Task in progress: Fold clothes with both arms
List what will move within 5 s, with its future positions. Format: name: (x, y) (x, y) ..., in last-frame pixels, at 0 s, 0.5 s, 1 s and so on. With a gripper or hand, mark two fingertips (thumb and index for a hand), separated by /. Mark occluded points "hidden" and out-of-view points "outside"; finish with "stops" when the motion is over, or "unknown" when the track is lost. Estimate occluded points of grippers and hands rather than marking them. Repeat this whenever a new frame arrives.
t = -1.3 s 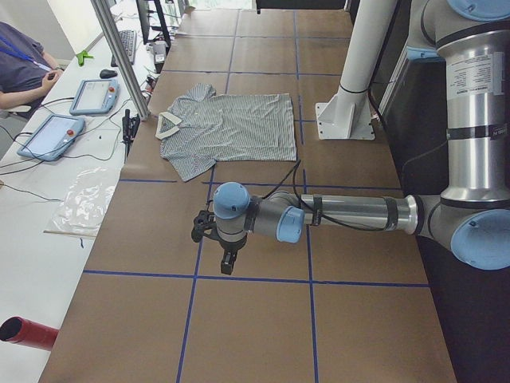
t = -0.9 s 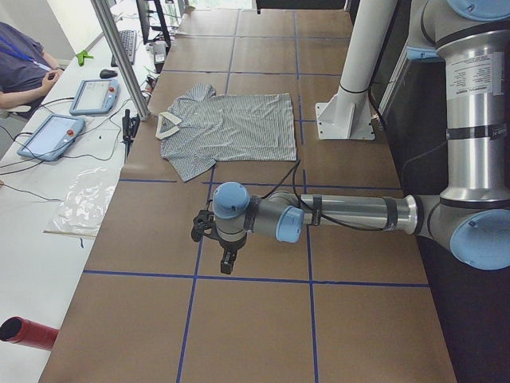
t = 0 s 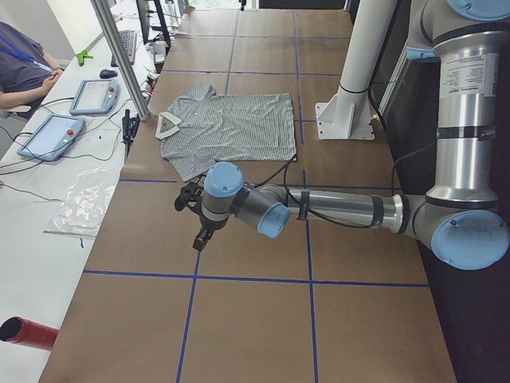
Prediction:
human hand (as seen in image) on the left: (54, 75)/(60, 76) (54, 75)/(60, 76) (54, 75)/(60, 76) (54, 75)/(60, 76) (54, 75)/(60, 76) (53, 75)/(59, 76) (52, 74)/(57, 75) (52, 74)/(58, 76) (50, 74)/(56, 77) (40, 74)/(46, 78) (22, 74)/(30, 79)
human hand (as seen in image) on the right: (56, 71)/(52, 75) (56, 71)/(52, 75) (56, 71)/(52, 75) (56, 71)/(52, 75) (56, 71)/(52, 75) (55, 71)/(51, 75) (53, 70)/(50, 76) (54, 71)/(50, 76) (51, 72)/(50, 78) (38, 80)/(40, 87) (13, 97)/(15, 106)
robot's left gripper: (201, 246)/(216, 223) (169, 217)/(190, 200) stops
robot's right gripper: (243, 13)/(241, 5) (231, 11)/(227, 4) (210, 33)/(209, 26) (194, 60)/(196, 56) (197, 82)/(199, 77) (195, 87)/(197, 82) (196, 87)/(198, 82) (197, 87)/(198, 83) (198, 86)/(198, 85) (198, 85)/(198, 85) (197, 91)/(197, 91)

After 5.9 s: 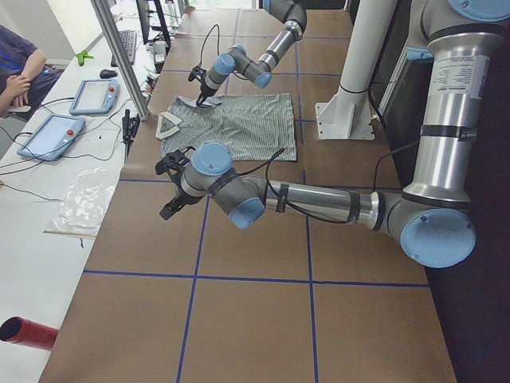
robot's left gripper: (168, 215)/(189, 198) (168, 215)/(190, 198) (164, 212)/(185, 195) (171, 188)/(186, 170) (177, 172)/(181, 157) (178, 175)/(180, 164) (178, 181)/(181, 171) stops
robot's right gripper: (198, 106)/(198, 106) (196, 107)/(198, 104) (187, 100)/(192, 89) (182, 72)/(184, 61) (188, 49)/(188, 40) stops

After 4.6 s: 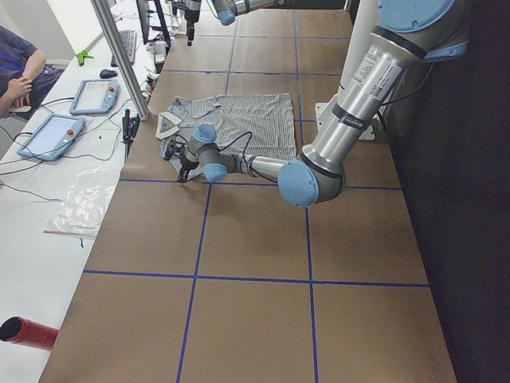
robot's left gripper: (180, 182)/(183, 172) (181, 182)/(184, 173) (183, 182)/(185, 174) (184, 176)/(184, 176) (185, 162)/(185, 162) (194, 137)/(194, 137) (197, 135)/(197, 135) (200, 135)/(203, 126) (215, 131)/(219, 116) (248, 134)/(251, 118) (274, 147)/(274, 131)
robot's right gripper: (190, 47)/(189, 39) (191, 47)/(190, 39) (192, 48)/(191, 39) (192, 48)/(191, 39) (192, 48)/(191, 39) (192, 48)/(191, 39) (192, 48)/(191, 40) (195, 51)/(195, 43) (220, 63)/(222, 57) (263, 75)/(265, 68) (280, 83)/(282, 76)

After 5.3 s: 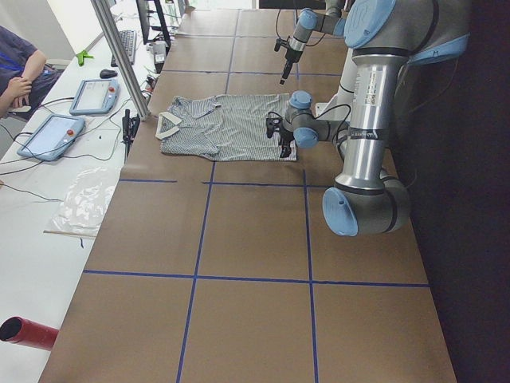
human hand (as seen in image) on the left: (24, 79)/(31, 83) outside outside outside outside (14, 105)/(17, 110) stops
robot's left gripper: (281, 157)/(280, 145) (290, 161)/(289, 149) (292, 161)/(291, 152) (293, 161)/(292, 153) (293, 160)/(292, 155) (293, 159)/(292, 156) (292, 155)/(292, 155) (292, 153)/(292, 152) stops
robot's right gripper: (282, 85)/(283, 77) (282, 85)/(284, 77) (282, 85)/(284, 77) (282, 85)/(284, 77) (282, 85)/(284, 77) (282, 85)/(284, 78) (282, 90)/(284, 82) (284, 95)/(285, 89) (284, 97)/(286, 92) stops

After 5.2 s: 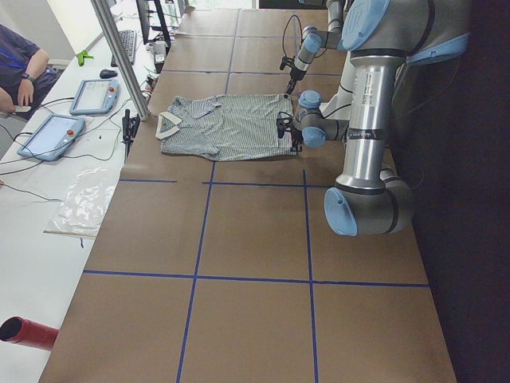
striped polo shirt: (228, 127) (228, 127) (234, 124) (242, 121) (249, 117) (242, 121) (238, 122) stops
robot's left gripper: (293, 151)/(293, 151) (293, 151)/(293, 151) (299, 134)/(299, 133) (310, 98)/(310, 98) (295, 100)/(295, 100) (264, 107)/(264, 107) (236, 122)/(236, 122) (219, 142)/(219, 142) (218, 150)/(218, 150) (219, 152)/(219, 146) (229, 146)/(232, 132)
robot's right gripper: (286, 98)/(287, 94) (286, 96)/(286, 96) (285, 81)/(285, 81) (296, 48)/(296, 48) (281, 50)/(281, 50) (249, 52)/(250, 52) (223, 73)/(223, 73) (210, 87)/(211, 87) (211, 89)/(211, 88) (210, 91)/(212, 87) (208, 83)/(211, 74)

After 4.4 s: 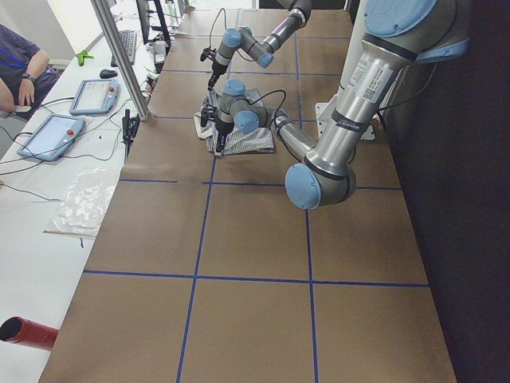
striped polo shirt: (237, 123) (237, 123) (237, 123) (237, 123) (237, 123) (237, 123) (234, 126) (227, 131) (221, 138) (215, 144) (212, 147)
human hand (as seen in image) on the left: (13, 106)/(15, 111) (13, 106)/(15, 111) (13, 106)/(15, 111) (11, 100)/(14, 103) (8, 85)/(10, 85) (4, 70)/(7, 67) (5, 68)/(8, 66) (9, 76)/(13, 79) (11, 79)/(15, 84) stops
human hand (as seen in image) on the right: (18, 97)/(20, 105) (20, 96)/(21, 105) (21, 95)/(23, 105) (22, 94)/(23, 104) (20, 93)/(22, 102) (18, 91)/(21, 100) (16, 85)/(18, 93) (14, 74)/(13, 82) (18, 76)/(16, 84) (23, 81)/(20, 88) (23, 80)/(20, 87)
robot's left gripper: (219, 152)/(219, 148) (226, 147)/(230, 132) (258, 147)/(259, 133) (271, 149)/(271, 142) (271, 153)/(271, 146) (271, 150)/(271, 148) (268, 148)/(268, 148) (239, 161)/(239, 161) (189, 176)/(189, 176) (160, 178)/(161, 175) (152, 183)/(160, 171)
robot's right gripper: (210, 91)/(212, 87) (208, 84)/(211, 75) (209, 80)/(211, 72) (210, 79)/(211, 71) (210, 80)/(211, 72) (210, 80)/(211, 72) (210, 80)/(211, 72) (210, 80)/(211, 72) (210, 80)/(212, 72) (210, 80)/(212, 72) (205, 90)/(210, 83)

